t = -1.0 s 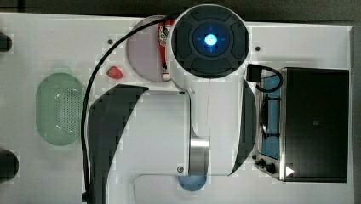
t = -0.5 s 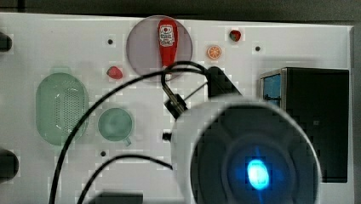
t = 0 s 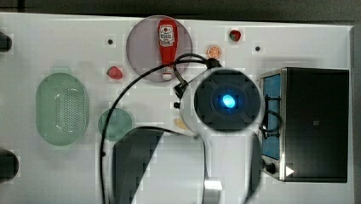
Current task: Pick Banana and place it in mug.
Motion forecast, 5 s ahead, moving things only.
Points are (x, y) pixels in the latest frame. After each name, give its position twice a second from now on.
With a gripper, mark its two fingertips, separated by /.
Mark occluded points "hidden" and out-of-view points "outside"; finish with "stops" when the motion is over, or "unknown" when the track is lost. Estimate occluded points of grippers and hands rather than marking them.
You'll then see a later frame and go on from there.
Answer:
yellow peeled banana: (187, 122) (187, 122) hidden hidden hidden hidden hidden (175, 115) (127, 127) (111, 133) (117, 131)
gripper: (207, 127)/(185, 98) (202, 146)/(187, 124) (196, 131)/(181, 112) (193, 136)/(180, 119) (192, 124)/(186, 115) (192, 126)/(186, 118) (200, 125)/(193, 115) (177, 123)/(167, 111) (114, 139)/(105, 129) (90, 147)/(83, 137) (105, 133)/(100, 123)

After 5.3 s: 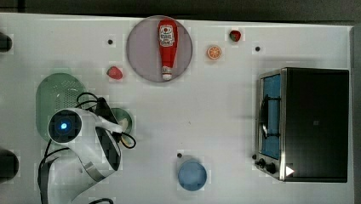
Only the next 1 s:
yellow peeled banana: (120, 130) (120, 121) hidden
gripper: (109, 139)/(101, 122) (106, 137)/(93, 114) (127, 137)/(116, 110)

